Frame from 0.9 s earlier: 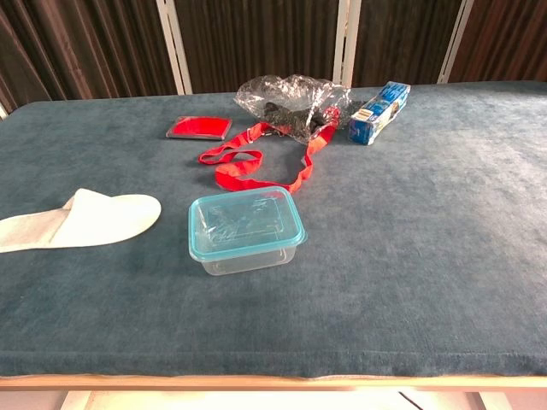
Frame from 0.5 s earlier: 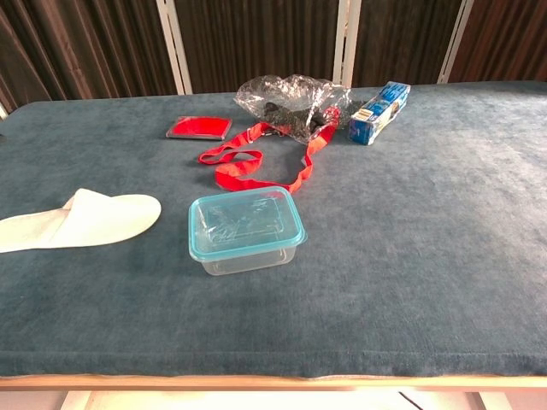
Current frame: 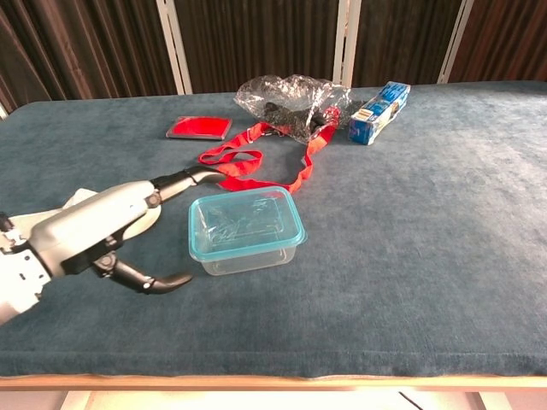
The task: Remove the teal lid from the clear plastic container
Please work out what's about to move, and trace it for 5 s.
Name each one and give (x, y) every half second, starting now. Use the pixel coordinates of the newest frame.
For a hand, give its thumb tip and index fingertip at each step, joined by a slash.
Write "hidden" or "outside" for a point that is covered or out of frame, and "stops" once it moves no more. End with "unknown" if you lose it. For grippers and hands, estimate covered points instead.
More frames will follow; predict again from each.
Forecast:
teal plastic lid: (245, 222) (245, 222) (246, 220) (246, 216) (254, 227) (259, 226) (267, 238) (268, 243) stops
clear plastic container: (246, 235) (246, 235) (247, 234) (247, 230) (254, 242) (259, 241) (266, 252) (267, 257) (266, 259) stops
left robot hand: (191, 277)/(225, 177) (212, 267)/(241, 184) (216, 264)/(244, 185) (221, 263)/(245, 186) (228, 275)/(250, 212) (230, 275)/(253, 213) (236, 286)/(261, 223) (236, 292)/(262, 226) stops
right robot hand: outside outside outside outside outside (459, 261)/(379, 167) (382, 279)/(321, 216) (342, 282)/(303, 243) (324, 280)/(300, 252) (321, 276)/(299, 248) (316, 273)/(294, 244)

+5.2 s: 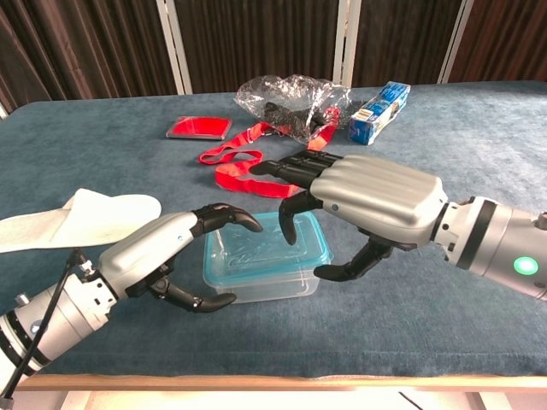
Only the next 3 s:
teal plastic lid: (266, 246) (266, 245) (264, 244) (266, 222) (306, 170) (430, 185) (443, 226)
left robot hand: (236, 296)/(262, 230) (236, 299)/(262, 231) (234, 301)/(262, 231) (230, 287)/(259, 196) (167, 227)/(190, 133) outside outside
right robot hand: (314, 272)/(291, 243) (297, 262)/(287, 243) (289, 261)/(302, 247) (291, 244)/(310, 232) (332, 195)/(351, 182) (448, 204)/(468, 195) (508, 268)/(440, 181)

